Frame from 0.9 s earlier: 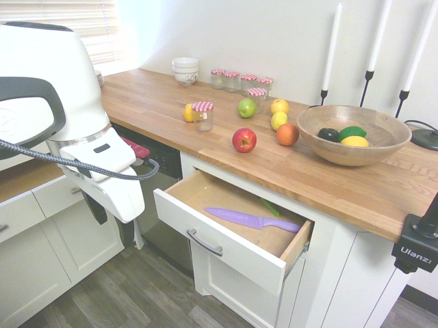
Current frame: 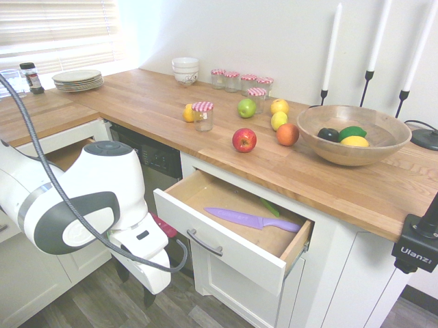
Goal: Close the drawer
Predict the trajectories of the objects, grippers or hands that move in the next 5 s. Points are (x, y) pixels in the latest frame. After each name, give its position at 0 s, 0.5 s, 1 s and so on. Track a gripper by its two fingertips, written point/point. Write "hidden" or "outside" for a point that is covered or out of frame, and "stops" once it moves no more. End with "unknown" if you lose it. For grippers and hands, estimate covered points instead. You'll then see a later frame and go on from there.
white wooden drawer with metal handle: (233, 226) (233, 226) (233, 226) (233, 226) (233, 226) (233, 226) (238, 222) (245, 215) (250, 210) (253, 207) (255, 206)
purple knife: (252, 220) (252, 220) (252, 220) (252, 220) (252, 220) (252, 220) (257, 216) (265, 207) hidden hidden hidden
gripper: (150, 302)/(128, 280) (168, 304)/(146, 284) (172, 301)/(153, 284) (169, 298)/(157, 287) (172, 290)/(169, 287) (188, 265)/(188, 265) (206, 247)/(206, 247) (215, 236)/(215, 236) (227, 219)/(227, 219) (230, 214)/(230, 214) (220, 233)/(220, 233)

